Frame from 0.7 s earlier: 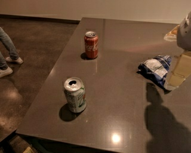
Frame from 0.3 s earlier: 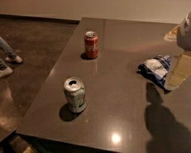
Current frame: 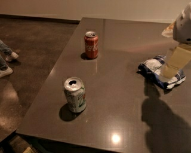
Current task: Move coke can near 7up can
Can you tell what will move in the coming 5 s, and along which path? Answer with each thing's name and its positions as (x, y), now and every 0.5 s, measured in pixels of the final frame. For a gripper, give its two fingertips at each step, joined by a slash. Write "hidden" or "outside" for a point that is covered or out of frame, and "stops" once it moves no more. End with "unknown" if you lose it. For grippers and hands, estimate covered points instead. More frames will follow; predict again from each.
red Coca-Cola can: (91, 45) (91, 45) (91, 45) (91, 45) (91, 45) (91, 45) (91, 45) (91, 45) (93, 45) (95, 47) (101, 55)
robot gripper: (161, 79)/(162, 34) (142, 66)/(149, 29) (125, 59)/(137, 27) (110, 56)/(125, 28) (100, 54)/(116, 29) (92, 53)/(107, 30) (86, 51)/(98, 31) (85, 47)/(91, 34) (87, 45)/(90, 36) (91, 48)/(93, 38) (98, 58)/(98, 44)

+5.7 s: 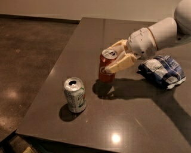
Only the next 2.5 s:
red Coca-Cola can: (108, 66) (105, 77) (100, 85) (99, 89) (98, 89) (98, 88)
robot gripper: (107, 70)/(104, 52) (104, 82)/(101, 62) (99, 91)/(95, 70) (98, 95)/(94, 73) (97, 95)/(93, 74) (96, 95)/(92, 73)

